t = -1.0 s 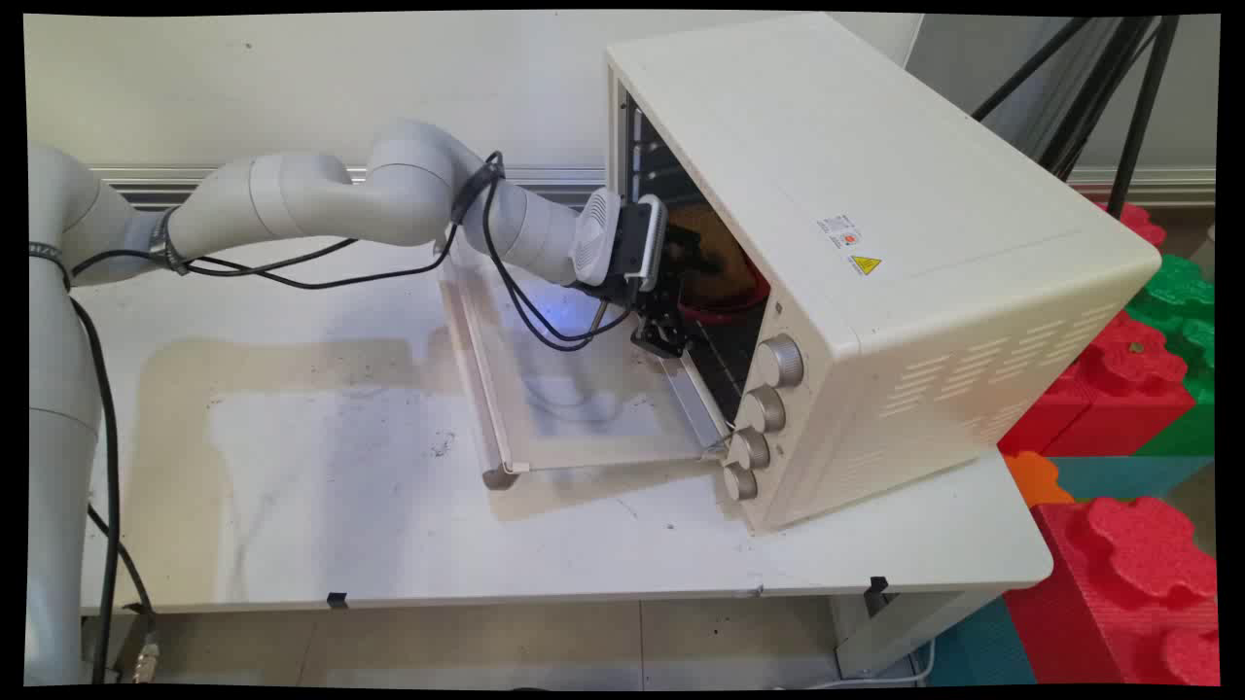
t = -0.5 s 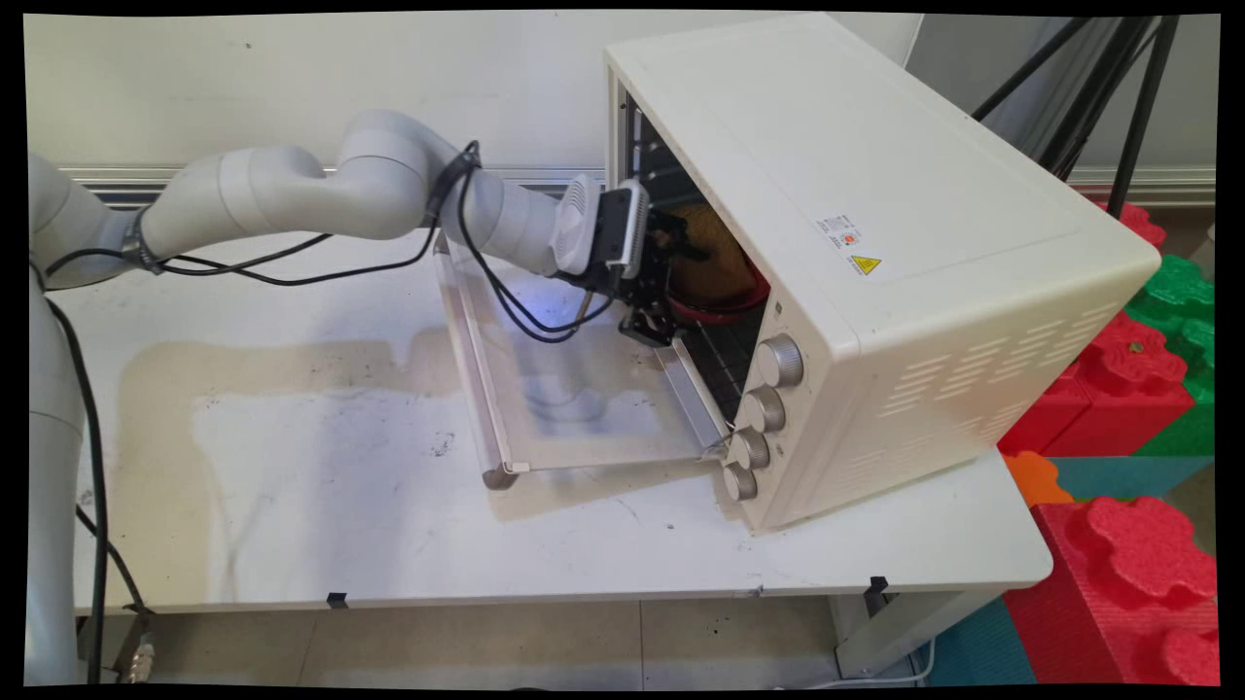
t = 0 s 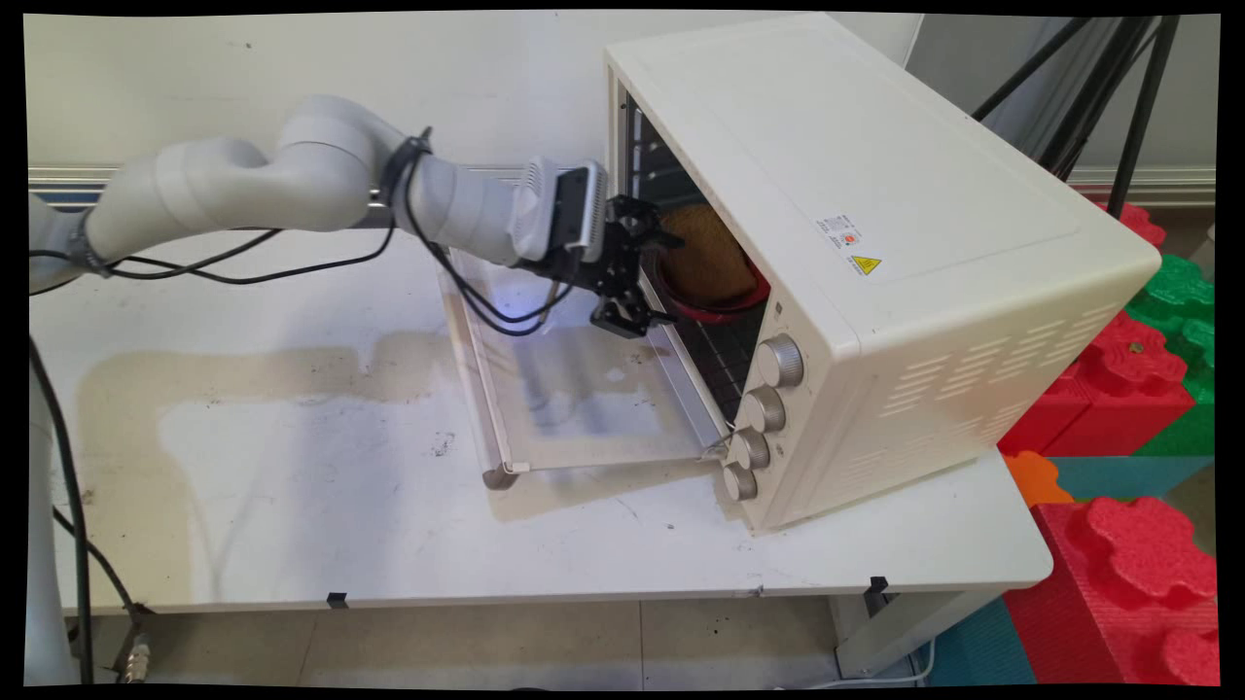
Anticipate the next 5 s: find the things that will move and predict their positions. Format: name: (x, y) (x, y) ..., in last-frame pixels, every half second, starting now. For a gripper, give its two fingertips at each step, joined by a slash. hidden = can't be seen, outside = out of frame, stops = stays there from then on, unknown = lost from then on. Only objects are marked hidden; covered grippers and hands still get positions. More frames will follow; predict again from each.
black two-finger gripper: (681, 243)/(671, 319) (646, 236)/(640, 314) (600, 227)/(597, 307) (548, 215)/(547, 297) (489, 208)/(488, 293) (439, 211)/(437, 296) (408, 215)/(406, 297) (385, 218)/(385, 296) (381, 233)/(379, 307) (392, 264)/(390, 335) (410, 286)/(410, 351)

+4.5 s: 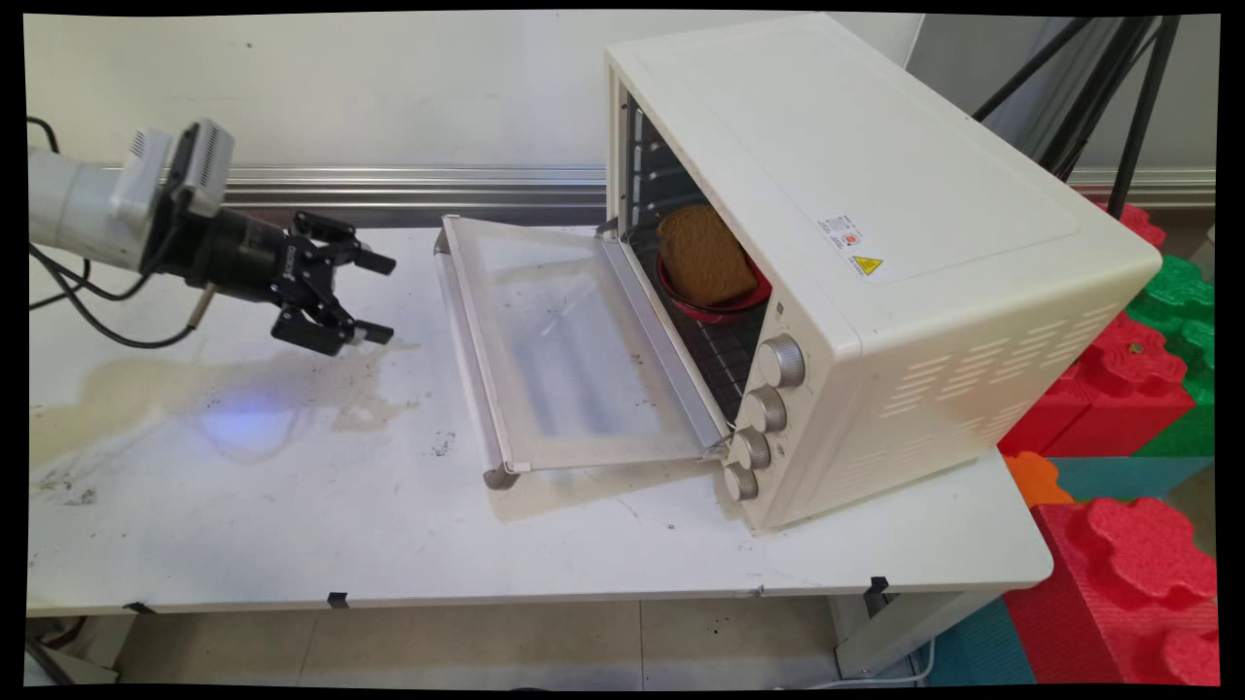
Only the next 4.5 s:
glass oven door: (564, 344) (564, 344) (564, 344) (564, 344) (564, 344) (564, 344) (565, 341) (570, 332) (580, 317) (590, 302)
black two-finger gripper: (393, 266)/(391, 336) (412, 287)/(412, 352) (430, 308)/(432, 365) (442, 327)/(444, 360) (452, 341)/(454, 355) (456, 339)/(458, 348) (459, 327)/(461, 337) (469, 309)/(471, 319) (487, 281)/(489, 291) (505, 253)/(507, 262)

